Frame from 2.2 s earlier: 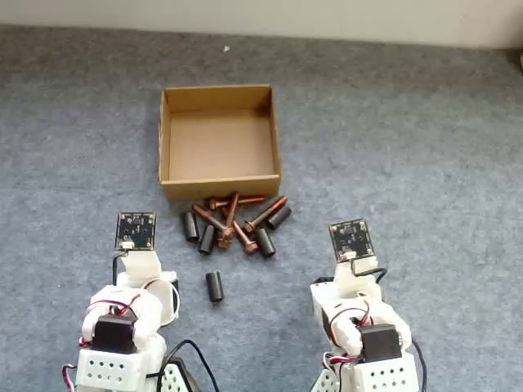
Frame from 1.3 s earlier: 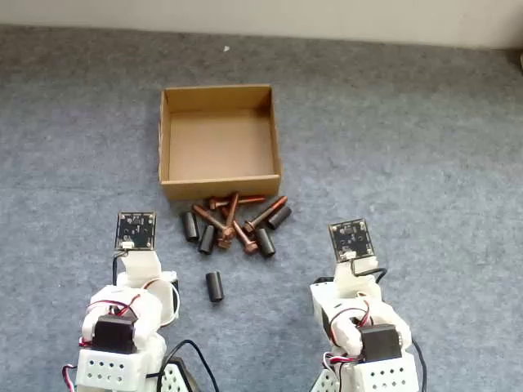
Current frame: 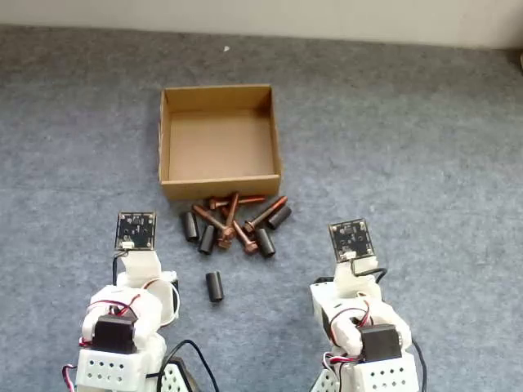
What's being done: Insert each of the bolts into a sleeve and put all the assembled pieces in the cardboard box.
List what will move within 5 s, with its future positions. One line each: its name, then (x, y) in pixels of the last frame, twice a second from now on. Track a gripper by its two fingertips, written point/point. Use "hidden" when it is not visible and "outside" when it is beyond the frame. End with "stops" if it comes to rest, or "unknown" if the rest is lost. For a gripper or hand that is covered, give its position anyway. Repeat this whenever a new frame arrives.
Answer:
left gripper: (147, 276)/(154, 276) (128, 272)/(135, 273) (126, 269)/(132, 270) (123, 266)/(130, 267) (123, 266)/(130, 267) (123, 266)/(130, 267) (123, 266)/(130, 267) (123, 263)/(130, 264) (123, 244)/(130, 247) (142, 217)/(149, 228) (188, 212)/(192, 232)
right gripper: (334, 283)/(342, 281) (334, 283)/(342, 281) (335, 270)/(347, 269) (322, 259)/(338, 256) (264, 253)/(285, 244) (262, 249)/(280, 241) (259, 245)/(274, 238) (270, 246)/(283, 241) (307, 242)/(320, 241) (342, 227)/(355, 232) (351, 224)/(362, 230)

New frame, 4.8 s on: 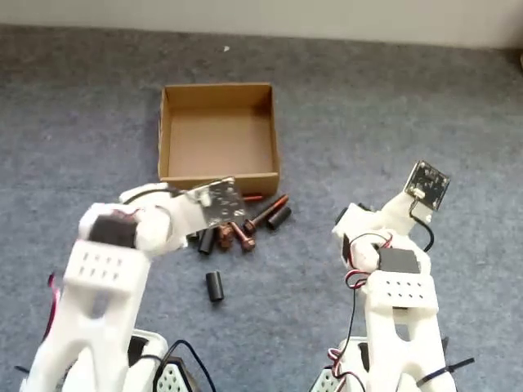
copper bolt: (212, 220) (212, 220) hidden hidden hidden hidden (194, 185) (197, 191) (217, 197) (220, 195) (226, 197)
black sleeve: hidden hidden hidden hidden hidden (323, 207) (278, 218) (241, 227) (237, 225) stops
left gripper: (170, 208)/(177, 228) (203, 213)/(204, 234) (213, 214)/(213, 232) (217, 218)/(216, 228) (212, 209)/(214, 217) (202, 186)/(210, 193) (187, 181)/(201, 187) (189, 188)/(206, 192) (208, 192)/(227, 198) (211, 189)/(230, 195) (217, 191)/(237, 197)
right gripper: (351, 224)/(362, 230) (351, 224)/(362, 230) (351, 224)/(362, 230) (351, 224)/(362, 230) (350, 224)/(362, 230) (319, 212)/(338, 216) (268, 224)/(287, 216) (232, 238)/(251, 220) (227, 238)/(247, 218) stops

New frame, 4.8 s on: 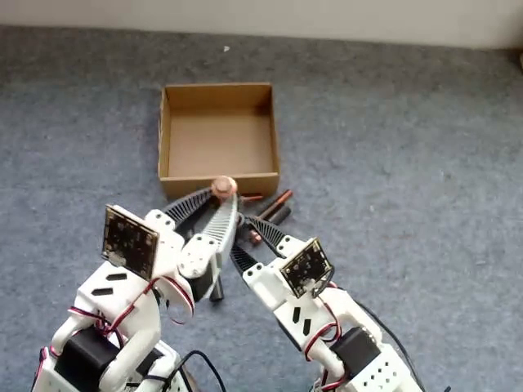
copper bolt: (223, 196) (231, 200) (234, 202) (244, 210) (253, 220) (273, 223) (270, 201) (259, 158) (253, 140) (259, 153) (266, 153)
black sleeve: (237, 225) hidden hidden (248, 220) (254, 226) (273, 230) (271, 207) (260, 164) (254, 146) (256, 160) hidden
left gripper: (214, 189)/(235, 195) (222, 194)/(241, 200) (225, 196)/(244, 203) (228, 202)/(258, 220) (173, 202)/(201, 212) (117, 238)/(132, 240) (114, 260)/(123, 261) (118, 262)/(127, 263) stops
right gripper: (227, 238)/(247, 218) (228, 238)/(247, 218) (229, 238)/(247, 218) (238, 229)/(255, 212) (244, 229)/(265, 215) (263, 231)/(283, 223) (260, 211)/(280, 204) (249, 167)/(268, 162) (244, 149)/(262, 144) (250, 162)/(270, 157) (258, 182)/(282, 178)

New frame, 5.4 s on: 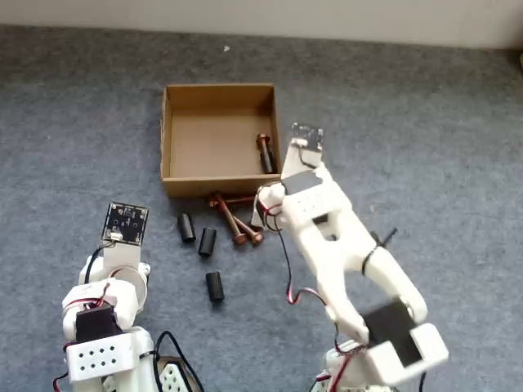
black sleeve: hidden hidden hidden (276, 219) (280, 227) (288, 238) hidden hidden hidden hidden hidden
left gripper: (121, 263)/(130, 265) (121, 263)/(130, 265) (121, 263)/(130, 265) (121, 263)/(130, 265) (121, 263)/(130, 265) (118, 256)/(127, 258) (101, 219)/(109, 223) (135, 193)/(144, 208) (186, 203)/(189, 226) (217, 210)/(215, 233) (233, 207)/(228, 228)
right gripper: (263, 218)/(286, 218) (261, 210)/(285, 213) (263, 213)/(285, 216) (266, 217)/(284, 219) (273, 225)/(288, 225) (290, 233)/(304, 233) (332, 225)/(346, 229) (352, 220)/(365, 226) (361, 217)/(373, 225) stops

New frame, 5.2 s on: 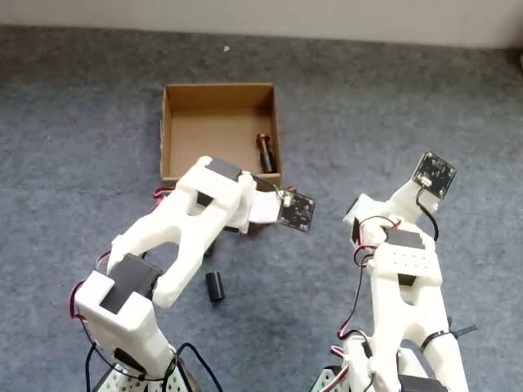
copper bolt: hidden hidden hidden hidden hidden hidden hidden (204, 206) (202, 197) (207, 197) (220, 206)
black sleeve: hidden hidden hidden hidden hidden hidden hidden (283, 226) (244, 242) (229, 245) (230, 246)
left gripper: (239, 206)/(233, 226) (238, 216)/(234, 235) (237, 226)/(235, 244) (239, 239)/(238, 251) (240, 238)/(240, 247) (230, 220)/(235, 228) (211, 211)/(223, 218) (197, 200)/(215, 206) (193, 191)/(213, 195) (198, 191)/(218, 194) (211, 200)/(231, 204)
right gripper: (361, 217)/(373, 225) (361, 217)/(373, 225) (361, 217)/(373, 225) (361, 217)/(373, 225) (361, 218)/(374, 225) (354, 221)/(367, 227) (315, 219)/(332, 220) (272, 229)/(292, 223) (234, 248)/(253, 236) (219, 253)/(237, 237) (220, 254)/(238, 238)

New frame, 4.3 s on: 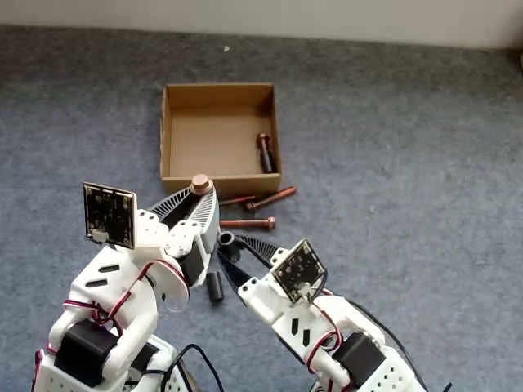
copper bolt: (202, 194) (215, 203) (232, 211) (254, 218) (271, 220) (267, 202) (247, 138) (245, 142) (243, 157) stops
black sleeve: (229, 245) (230, 246) (238, 244) (256, 236) (271, 227) (267, 209) (247, 144) (245, 147) hidden hidden (248, 167)
left gripper: (193, 188)/(212, 190) (206, 197)/(226, 200) (199, 203)/(222, 207) (159, 207)/(194, 209) (125, 216)/(163, 217) (107, 244)/(125, 244) (105, 250)/(118, 250) (107, 251)/(119, 251) stops
right gripper: (218, 252)/(237, 237) (219, 253)/(237, 237) (227, 249)/(246, 235) (245, 237)/(265, 228) (258, 225)/(279, 220) (253, 208)/(275, 204) (235, 142)/(256, 139) (234, 146)/(253, 142) (231, 159)/(257, 152) (216, 226)/(239, 218) (205, 281)/(226, 272)

